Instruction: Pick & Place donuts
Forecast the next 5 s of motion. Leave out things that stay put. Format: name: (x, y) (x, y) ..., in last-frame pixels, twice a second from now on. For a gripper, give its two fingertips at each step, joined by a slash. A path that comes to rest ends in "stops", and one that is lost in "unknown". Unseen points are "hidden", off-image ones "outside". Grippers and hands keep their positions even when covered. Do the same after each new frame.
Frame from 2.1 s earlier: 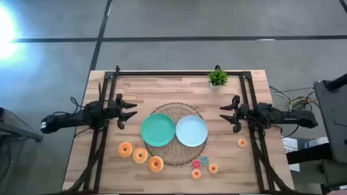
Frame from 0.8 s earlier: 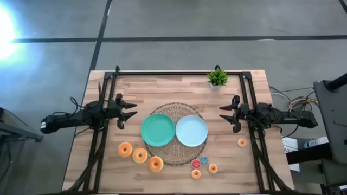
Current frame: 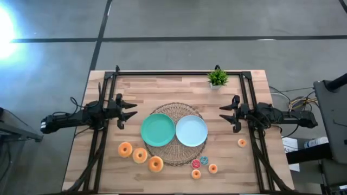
robot's right gripper: (219, 115)/(219, 109) (219, 109)/(218, 109) (214, 126)/(215, 126) (238, 146)/(242, 142) (239, 147)/(246, 141) (238, 148)/(243, 144) (234, 149)/(240, 144) (237, 149)/(242, 144) (238, 150)/(243, 146) (239, 149)/(241, 147) (212, 147)/(213, 147)

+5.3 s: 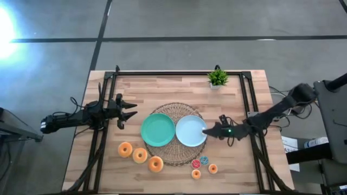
small white-iced donut: (203, 131) (196, 132) (192, 130) (191, 125) (188, 120) (187, 115) (187, 113) stops
robot's left gripper: (137, 107)/(138, 112) (137, 107)/(138, 112) (136, 107)/(135, 108) (135, 99)/(133, 99) (155, 104)/(155, 104) (176, 107)/(173, 106) (187, 110)/(185, 109) (185, 107)/(182, 107) (187, 109)/(184, 109) (187, 110)/(185, 110) (187, 110)/(186, 110)
robot's right gripper: (202, 131)/(202, 131) (195, 135)/(195, 135) (192, 128)/(192, 128) (190, 125)/(190, 125) (187, 120)/(187, 120) (186, 115)/(186, 115) (188, 113)/(188, 113) stops

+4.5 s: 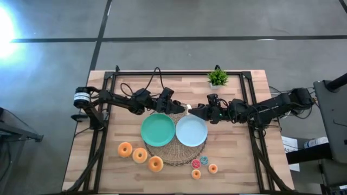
small white-iced donut: (189, 110) (189, 111) (190, 118) (188, 122) (187, 126) hidden hidden (185, 124) stops
robot's left gripper: (187, 110)/(185, 110) (187, 110)/(186, 110) (188, 118)/(188, 118) (184, 122)/(184, 122) (187, 125)/(187, 126) (182, 120)/(185, 122) (182, 121)/(184, 124) (176, 125)/(178, 129) stops
robot's right gripper: (188, 110)/(187, 110) (188, 111)/(187, 111) (194, 114)/(195, 113) (205, 109)/(207, 108) (203, 111)/(205, 110) (203, 111)/(205, 110) (206, 125)/(207, 122) (220, 164)/(221, 158) (217, 177)/(216, 169) (213, 176)/(213, 170) (212, 171)/(212, 170)

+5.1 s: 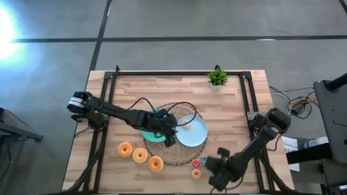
small pink-iced donut: hidden (210, 139) (207, 119) (205, 112) (205, 111) (205, 111) (204, 111) (201, 111) (189, 117) (183, 134) (184, 133)
robot's left gripper: (176, 127)/(177, 131) (178, 129)/(180, 133) (188, 115)/(190, 119) (192, 111)/(194, 118) (195, 112)/(198, 119) (201, 110)/(204, 117) (202, 109)/(204, 114) (202, 111)/(202, 111) (185, 118)/(185, 118) (182, 133)/(182, 133) (182, 133)/(182, 133)
robot's right gripper: (212, 166)/(212, 166) (210, 138)/(210, 138) (208, 116)/(208, 116) (205, 113)/(205, 113) (205, 110)/(205, 110) (205, 110)/(205, 110) (204, 111)/(204, 111) (204, 112)/(204, 112) (210, 108)/(212, 108) (212, 108)/(214, 108) (211, 111)/(212, 111)

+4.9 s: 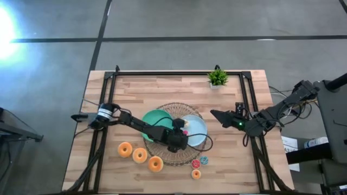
small blue sprinkled donut: (204, 160) (204, 160) (204, 160) (204, 160) (204, 160) (203, 160) hidden hidden hidden (192, 126) (192, 126)
robot's left gripper: (182, 133)/(182, 133) (184, 132)/(183, 136) (177, 132)/(177, 137) (169, 125)/(170, 130) (157, 125)/(159, 130) stops
robot's right gripper: (211, 111)/(213, 111) (211, 112)/(212, 111) (208, 123)/(210, 121) (211, 156)/(214, 150) (204, 161)/(207, 154) (202, 160)/(204, 157) (199, 140)/(200, 139) (194, 126)/(194, 125) (192, 127)/(195, 124) (198, 158)/(198, 153) (194, 167)/(194, 162)

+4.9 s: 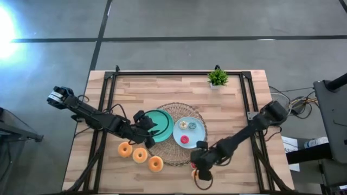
robot's right gripper: (195, 166)/(194, 162) (193, 164)/(193, 159) (196, 163)/(197, 158) (195, 166)/(196, 163) (202, 142)/(202, 142) (198, 133)/(199, 133) (199, 132)/(200, 129) (195, 127)/(198, 123) (191, 139)/(192, 134) (190, 142)/(191, 138) (186, 142)/(186, 140)

